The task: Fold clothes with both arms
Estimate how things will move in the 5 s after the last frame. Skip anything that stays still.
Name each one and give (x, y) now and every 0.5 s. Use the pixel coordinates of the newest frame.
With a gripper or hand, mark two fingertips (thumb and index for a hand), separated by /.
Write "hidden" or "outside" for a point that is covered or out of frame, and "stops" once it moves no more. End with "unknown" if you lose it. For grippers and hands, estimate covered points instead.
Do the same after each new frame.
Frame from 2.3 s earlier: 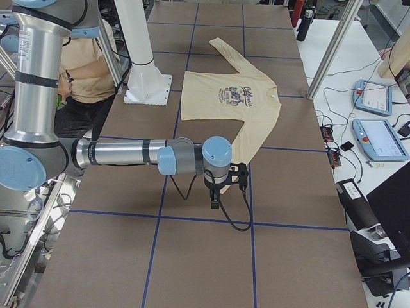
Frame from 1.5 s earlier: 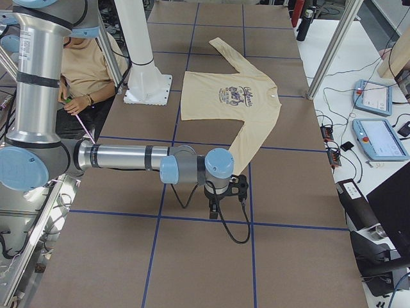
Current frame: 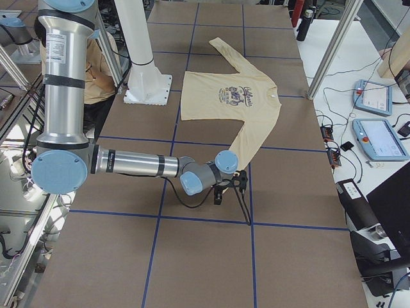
pale yellow long-sleeved shirt: (237, 103) (237, 103) (237, 103) (237, 103) (237, 103) (237, 102) (237, 102) (237, 99) (236, 97) (235, 94) (234, 93)
human hand on the left: outside outside (56, 110)/(54, 114) (56, 110)/(54, 114) (57, 110)/(55, 114) (61, 110)/(59, 115) (65, 111)/(63, 116) stops
human hand on the right: outside outside outside outside outside outside (58, 56)/(53, 54) (62, 50)/(59, 47) (67, 44)/(65, 39) (68, 41)/(66, 35) (54, 48)/(49, 45)
robot's right gripper: (217, 182)/(216, 200) (219, 179)/(217, 196) (221, 181)/(219, 196) (222, 183)/(221, 196) (221, 190)/(221, 192) (224, 184)/(224, 184) (232, 158)/(232, 158) (242, 112)/(242, 112) (247, 79)/(247, 79) (245, 61)/(245, 61) (239, 56)/(239, 56)

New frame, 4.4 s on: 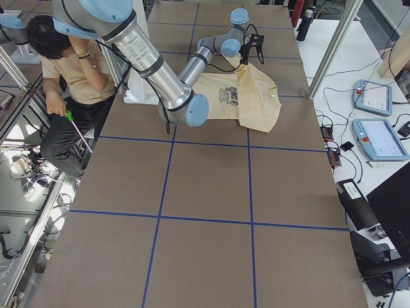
human hand on the right: (70, 40)/(69, 33) (57, 46)/(52, 43) (44, 53)/(36, 53) (48, 54)/(40, 55) (51, 56)/(44, 57) (54, 66)/(49, 68) (58, 77)/(54, 81) (62, 87)/(58, 93) (66, 96)/(62, 103) (70, 105)/(66, 113) (68, 106)/(63, 114)
robot's left gripper: outside outside outside outside outside/(234, 3) (233, 16)/(230, 19) (225, 30)/(222, 34) (222, 34)/(220, 38) (221, 36)/(219, 38) stops
robot's right gripper: (246, 64)/(246, 64) (240, 56)/(240, 56) (234, 60)/(234, 60) (235, 59)/(234, 62) (242, 50)/(238, 61) (245, 67)/(239, 79) (246, 79)/(239, 92) (246, 83)/(238, 96) stops

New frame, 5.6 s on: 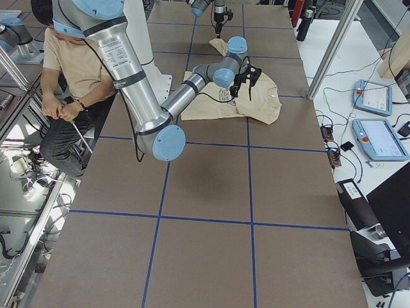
stick with green handle: (79, 132) (76, 128) (75, 124) (78, 121) (81, 119) (84, 117) (87, 116) (90, 116) stops
human hand on the left: (62, 112)/(58, 118) (57, 113)/(54, 118) (55, 115)/(52, 121) (56, 121)/(53, 126) (57, 127)/(54, 132) (58, 131)/(54, 136) stops
human hand on the right: (63, 108)/(59, 116) (64, 109)/(60, 116) (66, 109)/(62, 116) (72, 107)/(69, 115) (77, 106)/(75, 113) (81, 104)/(80, 110) (84, 99)/(83, 105) (87, 95)/(85, 100) (87, 94)/(85, 99) (85, 96)/(81, 102) (84, 97)/(79, 102)
robot's left gripper: (219, 39)/(219, 39) (226, 34)/(226, 34) (241, 51)/(241, 51) (237, 66)/(237, 66) (237, 83)/(237, 83) (228, 95)/(228, 95) (229, 99)/(230, 100) (229, 87)/(231, 89) (228, 68)/(229, 69) (228, 63)/(228, 65) (228, 63)/(228, 65)
robot's right gripper: (244, 84)/(236, 97) (244, 91)/(236, 104) (243, 111)/(235, 125) (243, 121)/(235, 135) (243, 123)/(235, 137) (243, 124)/(236, 138) (243, 123)/(236, 137) (240, 117)/(231, 130) (217, 104)/(208, 115) (196, 105)/(187, 114) (192, 109)/(183, 117)

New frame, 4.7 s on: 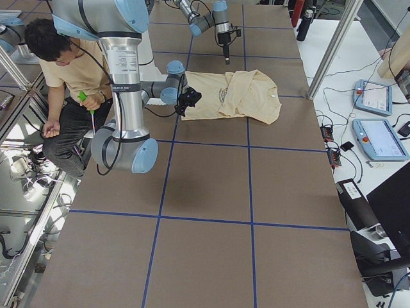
stick with green handle: (90, 114) (89, 114) (89, 114) (89, 114) (89, 114) (87, 114) (86, 114) (84, 116) (81, 120) stops
human hand on the left: (60, 130)/(56, 135) (60, 131)/(56, 135) (60, 131)/(56, 135) (60, 131)/(56, 135) (61, 128)/(56, 132) (64, 107)/(57, 109) (67, 87)/(57, 87) (66, 74)/(54, 72) (58, 73)/(46, 69) (55, 72)/(42, 66) (56, 71)/(44, 65)
human hand on the right: (85, 97)/(80, 103) (84, 96)/(79, 102) (83, 96)/(78, 102) (84, 96)/(79, 102) (84, 96)/(79, 102) (82, 97)/(77, 102) (79, 97)/(75, 103) (76, 100)/(73, 105) (72, 106)/(68, 112) (70, 110)/(66, 116) (70, 110)/(66, 116)
robot's left gripper: (228, 63)/(228, 65) (228, 63)/(228, 66) (228, 64)/(228, 66) (228, 64)/(228, 66) (228, 64)/(228, 66) (228, 63)/(228, 66) (228, 64)/(228, 66) (227, 64)/(228, 67) (209, 72)/(212, 76) (196, 69)/(199, 74) (189, 71)/(191, 76)
robot's right gripper: (193, 107)/(185, 116) (191, 109)/(183, 117) (190, 114)/(181, 122) (190, 115)/(181, 122) (189, 115)/(181, 122) (188, 116)/(181, 121) (184, 117)/(184, 118) (183, 114)/(183, 114) stops

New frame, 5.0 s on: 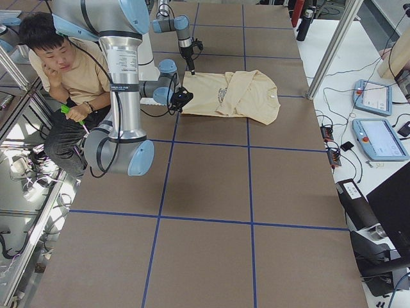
robot's left gripper: (189, 71)/(191, 76) (188, 71)/(190, 76) (188, 71)/(190, 76) (187, 72)/(189, 76) (186, 73)/(188, 76) (185, 71)/(187, 74) (185, 71)/(186, 74) (186, 73)/(186, 73) (181, 66)/(181, 66) (181, 57)/(181, 57) (210, 52)/(210, 52)
robot's right gripper: (181, 112)/(181, 112) (181, 112)/(181, 112) (181, 112)/(181, 112) (181, 111)/(181, 112) (181, 111)/(181, 111) (181, 111)/(181, 111) (181, 111)/(181, 112) (181, 112)/(181, 112) (179, 109)/(179, 109) (176, 101)/(175, 102) (198, 98)/(198, 98)

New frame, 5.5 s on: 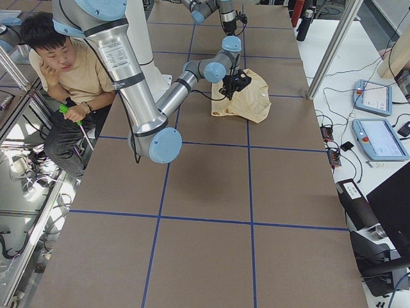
human hand on the left: (54, 71)/(42, 62) (54, 70)/(41, 61) (53, 70)/(41, 60) (53, 70)/(41, 59) (52, 70)/(40, 60) (53, 72)/(42, 66) (58, 81)/(52, 80) (62, 91)/(60, 95) (62, 108)/(59, 112) (62, 125)/(58, 129) (62, 141)/(56, 145)
robot's left gripper: (235, 51)/(235, 51) (243, 53)/(243, 53) (255, 59)/(255, 59) (258, 62)/(258, 62) (259, 64)/(259, 64) (258, 64)/(260, 65) (259, 59)/(261, 60) (259, 55)/(260, 56) (262, 52)/(263, 53) stops
robot's right gripper: (229, 98)/(229, 98) (246, 104)/(246, 104) (258, 113)/(258, 113) (261, 115)/(261, 115) (260, 116)/(260, 116) (262, 111)/(257, 117) (255, 100)/(247, 111) (241, 99)/(230, 110) (233, 103)/(222, 114) (230, 108)/(221, 116) (228, 109)/(223, 113)

